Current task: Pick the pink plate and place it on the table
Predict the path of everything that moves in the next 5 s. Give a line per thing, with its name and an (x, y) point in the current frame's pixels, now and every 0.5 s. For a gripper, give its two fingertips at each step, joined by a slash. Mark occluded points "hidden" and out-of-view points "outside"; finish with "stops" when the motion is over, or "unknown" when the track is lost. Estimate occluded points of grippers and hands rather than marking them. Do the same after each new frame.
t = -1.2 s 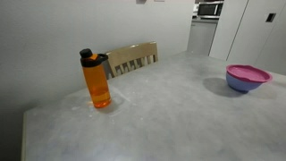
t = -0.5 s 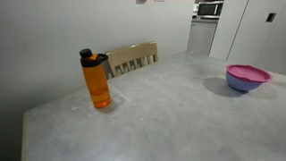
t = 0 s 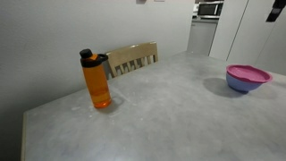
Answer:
gripper: (273, 16)/(271, 20) (273, 9)/(266, 11) (271, 13)/(254, 13) (264, 38)/(246, 38) (257, 52)/(241, 50) (260, 53)/(245, 55) (256, 62)/(244, 67) (251, 69)/(241, 74) (248, 71)/(239, 75) (247, 74)/(238, 80) (242, 73)/(235, 77)

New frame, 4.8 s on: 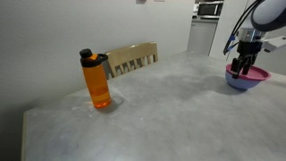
pink plate: (248, 72) (248, 70) (247, 69) (242, 68) (230, 65) (210, 64) (196, 68) (189, 80) (186, 87) stops
gripper: (244, 73)/(236, 78) (239, 73)/(235, 75) (236, 72)/(235, 73) (233, 71)/(232, 71) (224, 65)/(224, 66) (206, 62)/(205, 63) (191, 66)/(190, 68) (184, 79)/(183, 80) (182, 83)/(181, 85) (183, 72)/(180, 78) (199, 46)/(194, 54)

